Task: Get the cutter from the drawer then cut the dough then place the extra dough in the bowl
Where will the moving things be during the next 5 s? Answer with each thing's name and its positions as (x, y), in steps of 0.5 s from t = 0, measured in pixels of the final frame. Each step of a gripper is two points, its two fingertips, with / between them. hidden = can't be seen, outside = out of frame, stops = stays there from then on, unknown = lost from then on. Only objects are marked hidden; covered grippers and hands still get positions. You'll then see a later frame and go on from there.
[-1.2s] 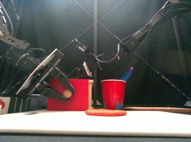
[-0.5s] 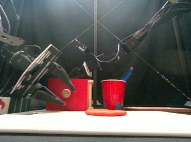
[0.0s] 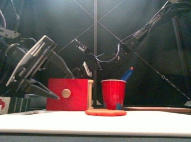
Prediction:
left gripper: (74, 79)/(59, 98) (58, 34)/(56, 54) (59, 26)/(62, 37) (55, 28)/(58, 37) (55, 30)/(57, 39) (55, 32)/(57, 40) (56, 34)/(57, 43) (55, 36)/(56, 45) (54, 38)/(55, 46) (55, 39)/(55, 47) (55, 40)/(55, 48)
right gripper: (63, 79)/(65, 80) (63, 79)/(64, 80) (64, 78)/(66, 79) (74, 71)/(76, 73) (74, 76)/(77, 77) (74, 80)/(78, 81) (74, 82)/(77, 83) (71, 82)/(75, 83) (71, 83)/(73, 84) (71, 81)/(73, 81) (76, 65)/(77, 66)

